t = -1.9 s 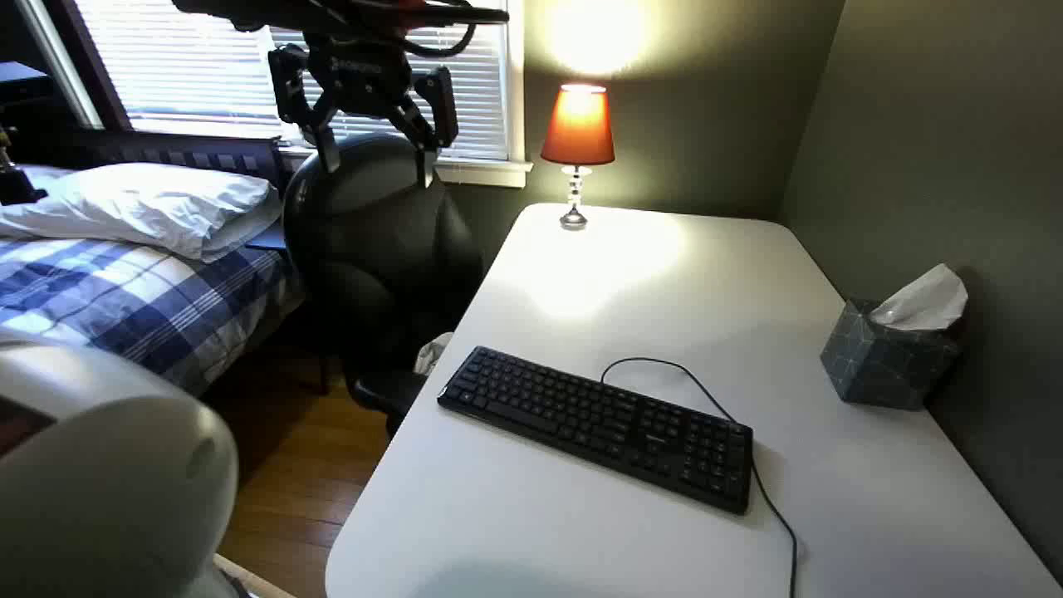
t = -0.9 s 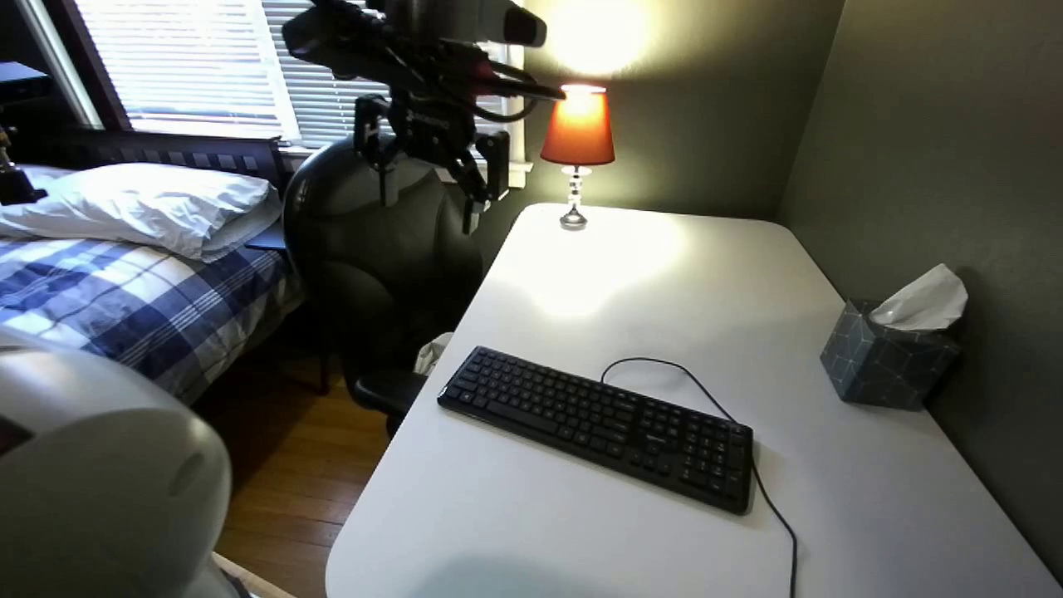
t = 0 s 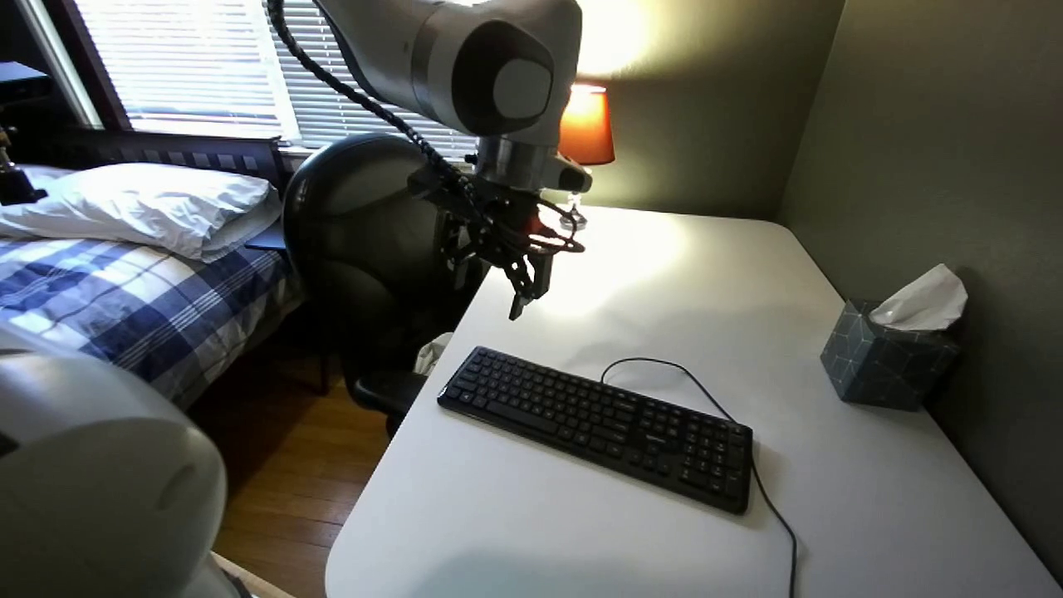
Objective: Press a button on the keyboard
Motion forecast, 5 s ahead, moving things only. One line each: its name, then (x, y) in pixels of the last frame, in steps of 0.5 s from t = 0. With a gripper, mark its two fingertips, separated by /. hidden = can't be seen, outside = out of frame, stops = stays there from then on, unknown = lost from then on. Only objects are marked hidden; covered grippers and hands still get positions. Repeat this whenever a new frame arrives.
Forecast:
gripper: (514, 316)/(460, 290) (514, 350)/(462, 324) (515, 372)/(479, 353) (503, 378)/(497, 375) (503, 381)/(503, 380) (504, 384)/(504, 384) (503, 385)/(502, 385) (503, 390)/(503, 390) (503, 395)/(503, 395) stops

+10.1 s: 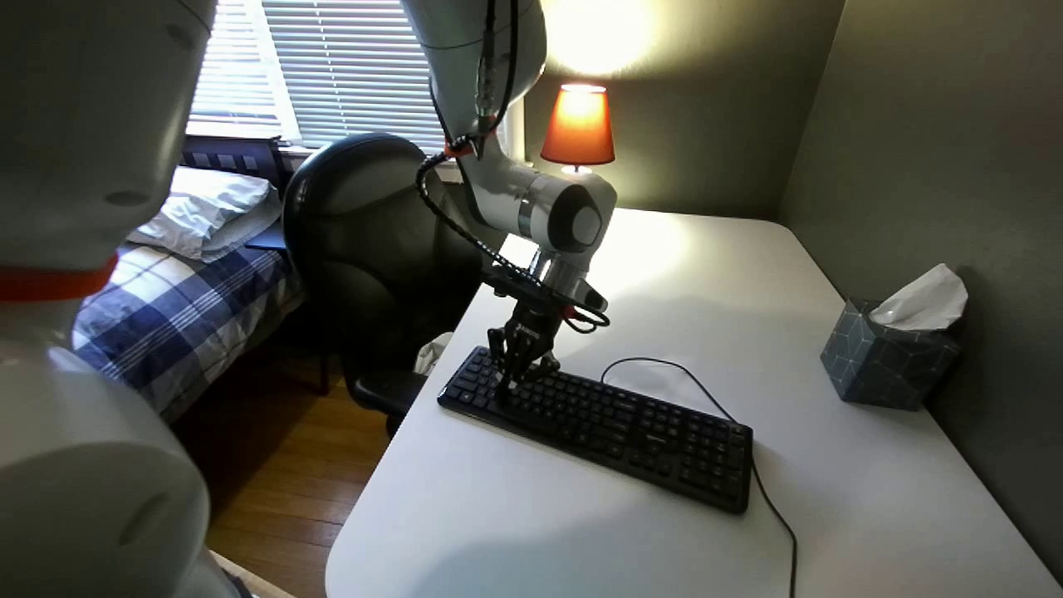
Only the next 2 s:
gripper: (502, 401)/(502, 401) (504, 392)/(504, 392) (508, 378)/(494, 370) (520, 361)/(481, 341) (525, 342)/(478, 322)

